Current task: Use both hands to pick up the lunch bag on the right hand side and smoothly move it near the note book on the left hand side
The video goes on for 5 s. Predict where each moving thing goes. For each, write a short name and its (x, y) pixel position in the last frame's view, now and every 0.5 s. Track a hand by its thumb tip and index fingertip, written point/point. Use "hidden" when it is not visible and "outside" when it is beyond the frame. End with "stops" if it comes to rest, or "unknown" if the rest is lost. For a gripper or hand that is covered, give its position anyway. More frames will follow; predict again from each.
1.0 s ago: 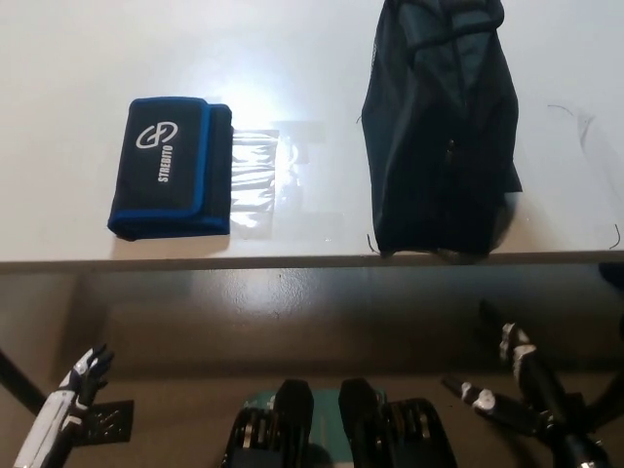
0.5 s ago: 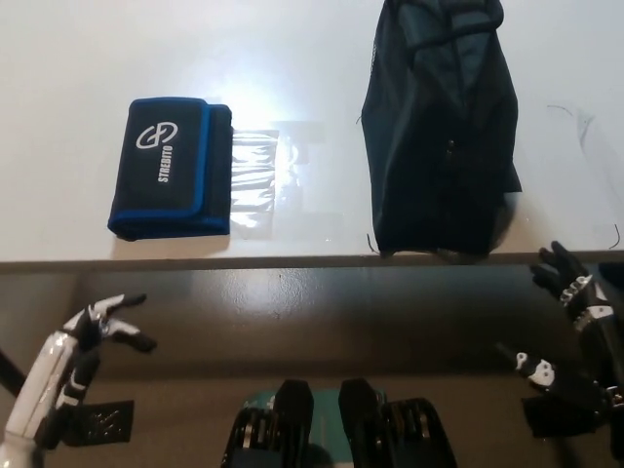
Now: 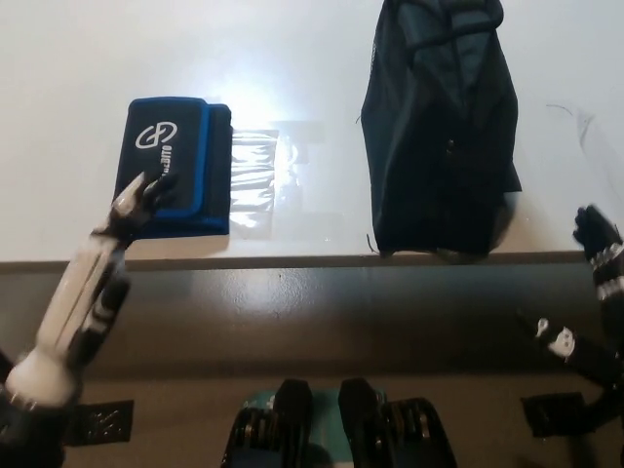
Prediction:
black lunch bag: (441, 125) (441, 125) (441, 125) (441, 125) (433, 122) (413, 115) (377, 113) (329, 114) (271, 118) (251, 121) (282, 119)
left robot hand: (125, 281)/(161, 170) (231, 168)/(264, 80) (293, 98)/(324, 59) (318, 53)/(351, 48) (333, 35)/(361, 50) (338, 52)/(360, 71) (315, 61)/(333, 82) (264, 73)/(285, 88) (205, 78)/(224, 91) (181, 80)/(201, 87) (166, 101)/(178, 90)
right robot hand: (518, 314)/(591, 206) (526, 231)/(605, 133) (523, 185)/(593, 96) (517, 156)/(577, 80) (497, 136)/(543, 78) (462, 124)/(492, 80) (421, 117)/(439, 74) (372, 111)/(388, 74) (309, 100)/(328, 74) (278, 110)/(302, 68) (314, 135)/(355, 76)

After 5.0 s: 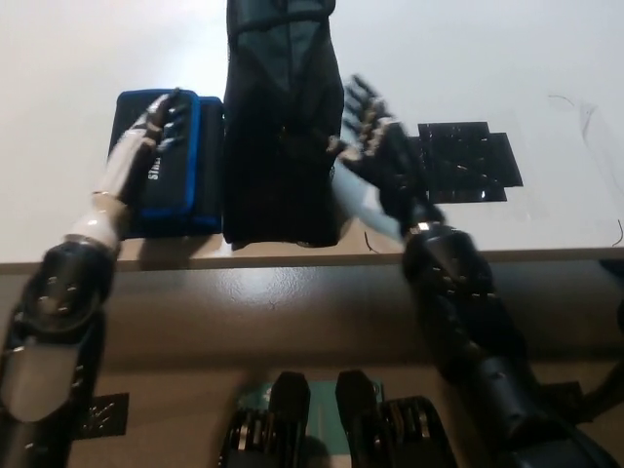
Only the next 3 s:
left robot hand: (166, 101)/(178, 90) (107, 154)/(111, 132) (4, 336)/(27, 273) (1, 366)/(18, 316) (0, 369)/(15, 322) (0, 364)/(12, 315) (0, 361)/(13, 310)
right robot hand: (314, 135)/(355, 76) (429, 158)/(480, 85) (500, 263)/(562, 193) (504, 318)/(572, 253) (507, 322)/(575, 264) (511, 318)/(581, 262) (511, 315)/(580, 259)

